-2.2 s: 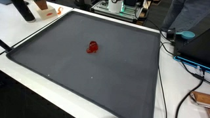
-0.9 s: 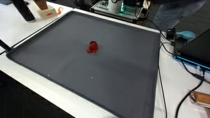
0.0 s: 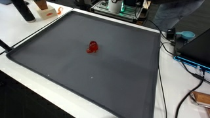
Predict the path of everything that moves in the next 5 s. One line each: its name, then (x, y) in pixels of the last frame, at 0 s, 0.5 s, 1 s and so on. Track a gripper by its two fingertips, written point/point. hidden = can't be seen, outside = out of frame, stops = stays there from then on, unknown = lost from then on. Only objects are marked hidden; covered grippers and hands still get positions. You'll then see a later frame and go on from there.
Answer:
wooden stick: hidden hidden hidden hidden hidden hidden hidden (75, 9) (81, 24) (84, 32) (84, 34)
gripper: outside outside outside outside outside outside outside (70, 1)/(72, 1) (77, 19)/(78, 18) (80, 27)/(81, 26) (80, 30)/(81, 29)

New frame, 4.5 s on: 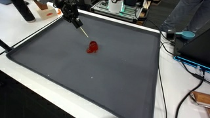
wooden stick: (84, 32) (84, 33) (84, 34) (83, 32) (83, 28) (81, 27) (81, 27) (82, 28) (84, 28) (82, 28) (81, 28)
gripper: (80, 27)/(81, 26) (80, 30)/(81, 29) (80, 30)/(81, 29) (78, 27)/(79, 26) (78, 21)/(80, 21) (78, 19)/(80, 19) (78, 20)/(80, 20) (79, 20)/(82, 21) (83, 21)/(85, 22) (85, 22)/(87, 24) (84, 23)/(85, 26)

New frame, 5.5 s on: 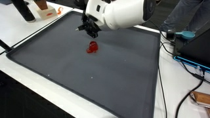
wooden stick: (77, 29) (76, 31) (72, 32) (70, 32) (74, 30) (78, 28) (82, 26) (86, 23) (90, 21) (90, 21) (90, 24)
gripper: (81, 27)/(82, 29) (79, 29)/(80, 31) (77, 29)/(78, 31) (72, 28)/(73, 30) (71, 26)/(73, 28) (77, 20)/(79, 22) (82, 14)/(84, 15) (85, 13)/(88, 14) (86, 13)/(89, 13) (86, 13)/(89, 13) (86, 15)/(89, 16)

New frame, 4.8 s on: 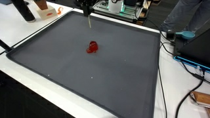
wooden stick: (90, 21) (90, 27) (91, 32) (91, 36) (92, 40) (93, 42) (94, 44) (94, 44) (93, 42) (92, 36) (93, 31)
gripper: (86, 13)/(89, 14) (86, 20)/(88, 20) (87, 28)/(89, 28) (88, 31)/(90, 32) (88, 34)/(90, 34) (89, 36)/(91, 36) (90, 38)/(92, 38) (90, 38)/(92, 38) (89, 36)/(91, 36) (88, 31)/(90, 31) (89, 24)/(91, 24)

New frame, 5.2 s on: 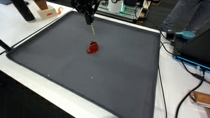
wooden stick: (93, 29) (93, 26) (97, 31) (100, 37) (104, 43) (107, 49) (109, 52) (108, 54) (107, 54) (102, 52) (100, 50)
gripper: (89, 22)/(91, 22) (89, 18)/(92, 18) (90, 19)/(92, 19) (91, 28)/(93, 27) (99, 37)/(101, 36) (101, 45)/(103, 44) (103, 48)/(105, 47) (103, 50)/(105, 49) (102, 50)/(104, 49) (97, 48)/(98, 47) (94, 46)/(95, 45)

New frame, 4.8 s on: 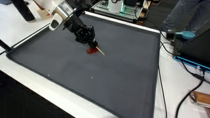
wooden stick: (100, 50) (99, 49) (97, 44) (90, 39) (80, 36) (75, 36) (73, 36) (76, 35) (78, 33) hidden (76, 35)
gripper: (95, 46)/(96, 46) (93, 45)/(95, 44) (92, 41)/(94, 40) (85, 32)/(86, 31) (75, 29)/(77, 29) (70, 28)/(72, 29) (71, 30)/(72, 32) (75, 30)/(76, 32) (78, 28)/(79, 30) (77, 29)/(78, 31) (78, 32)/(78, 34)

